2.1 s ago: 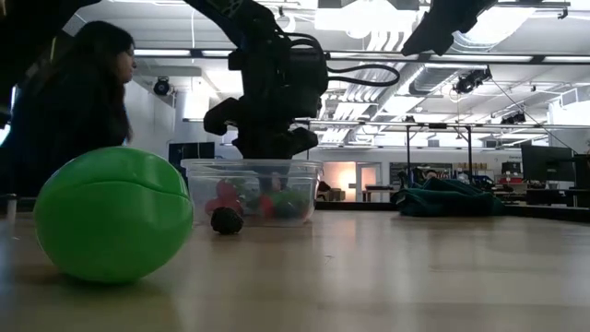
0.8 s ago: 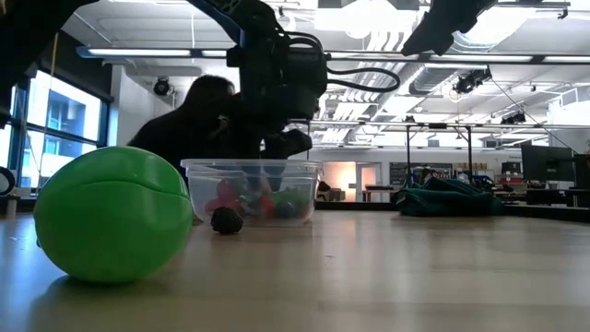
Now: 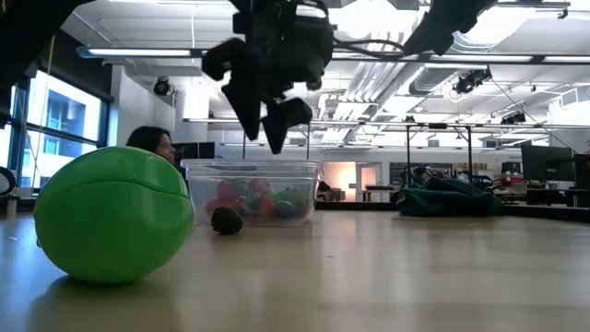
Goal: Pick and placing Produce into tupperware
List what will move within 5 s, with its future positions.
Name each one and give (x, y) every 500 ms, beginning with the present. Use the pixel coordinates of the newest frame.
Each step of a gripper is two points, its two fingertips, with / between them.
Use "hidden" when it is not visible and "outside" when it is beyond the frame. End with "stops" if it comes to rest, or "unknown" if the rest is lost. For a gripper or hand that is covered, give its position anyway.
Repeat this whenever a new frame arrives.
green toy lime: (113, 215) (113, 215) (113, 215) (113, 215) (113, 215) (113, 215) (113, 215) (113, 215) (138, 213) (153, 212) (149, 212)
robot's left gripper: (277, 147)/(257, 136) (238, 103)/(204, 85) (250, 20)/(210, 10) outside outside (234, 1)/outside outside (202, 69)/(71, 84) (222, 136)/(102, 164) (256, 140)/(128, 178) (260, 177)/(113, 207)

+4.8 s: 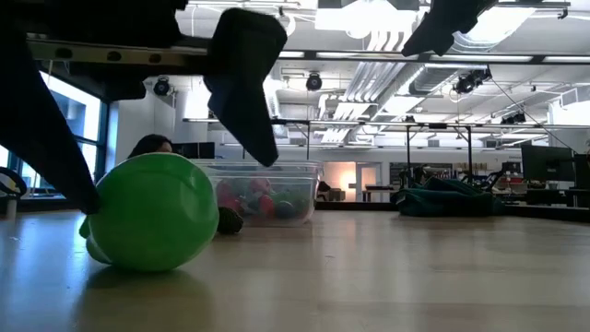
green toy lime: (151, 212) (147, 213) (140, 213) (106, 214) (121, 214) (123, 214) (123, 214) (122, 209) (124, 201) (163, 116) (258, 46)
robot's left gripper: (278, 145)/(129, 183) (249, 194)/(99, 211) (231, 198)/(47, 198) (221, 234)/(10, 247) (203, 235)/(84, 243) (208, 231)/(78, 238) (204, 231)/(85, 237) (199, 231)/(82, 235) (198, 230)/(85, 232) (227, 151)/(125, 145) (303, 20)/(256, 17)

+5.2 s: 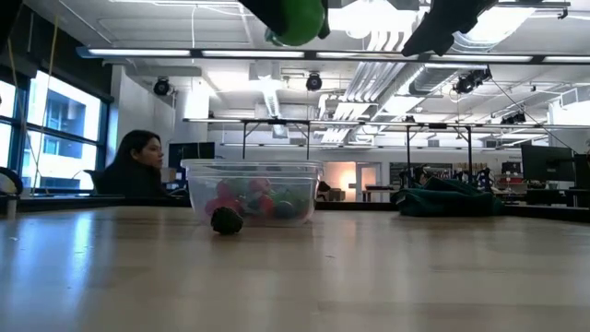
green toy lime: (296, 18) (292, 78) (281, 136) (285, 155) (285, 166) (290, 185) stops
robot's left gripper: (321, 29)/(286, 27) (312, 82)/(289, 74) (299, 138)/(278, 132) (303, 156)/(285, 153) (304, 163)/(286, 160) (309, 166)/(281, 165) (301, 143)/(275, 139) (276, 63)/(240, 53) (265, 140)/(219, 142) (247, 198)/(196, 201) (253, 206)/(202, 211)

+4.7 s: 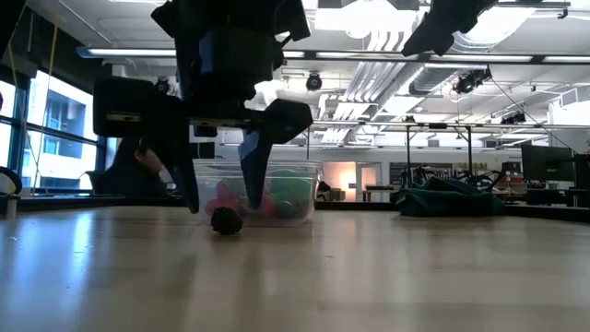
toy blackberry: (227, 220) (227, 220) (225, 220) (222, 220) (217, 221) (212, 221) (210, 221) (199, 220) (192, 220) (195, 219) (199, 217)
robot's left gripper: (254, 198)/(203, 202) (252, 206)/(202, 211) (249, 223)/(198, 227) (247, 224)/(196, 228) (232, 226)/(200, 228) (237, 226)/(208, 229) (231, 226)/(202, 230) (211, 229)/(187, 230) (206, 227)/(185, 228) (210, 222)/(190, 223) (213, 220)/(193, 221)

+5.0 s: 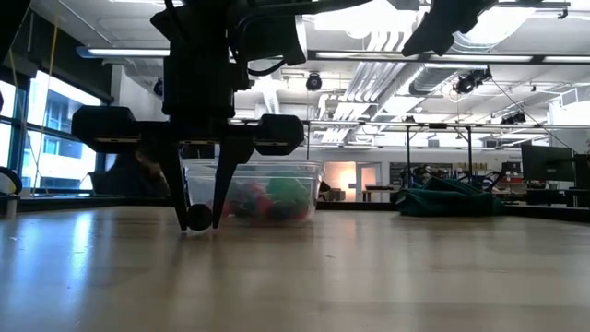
toy blackberry: (199, 217) (217, 175) (244, 106) (270, 102) (268, 147) (262, 170) (262, 177) (261, 185) stops
robot's left gripper: (213, 220)/(193, 221) (224, 194)/(205, 194) (251, 107)/(233, 106) (278, 97)/(267, 96) (277, 144)/(266, 143) (268, 166)/(257, 164) (271, 168)/(260, 167) (277, 169)/(251, 166) (271, 106)/(251, 100) outside outside

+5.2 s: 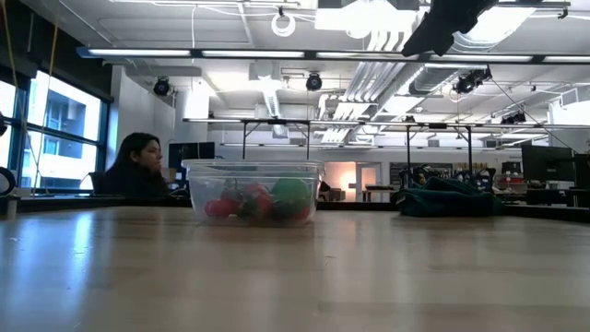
robot's left gripper: outside outside outside (145, 12)/(142, 11) (150, 34)/(148, 33) stops
robot's right gripper: (405, 49)/(403, 54) (405, 49)/(403, 53) (405, 49)/(403, 53) (399, 47)/(398, 51) (399, 47)/(398, 51) outside outside outside outside outside outside

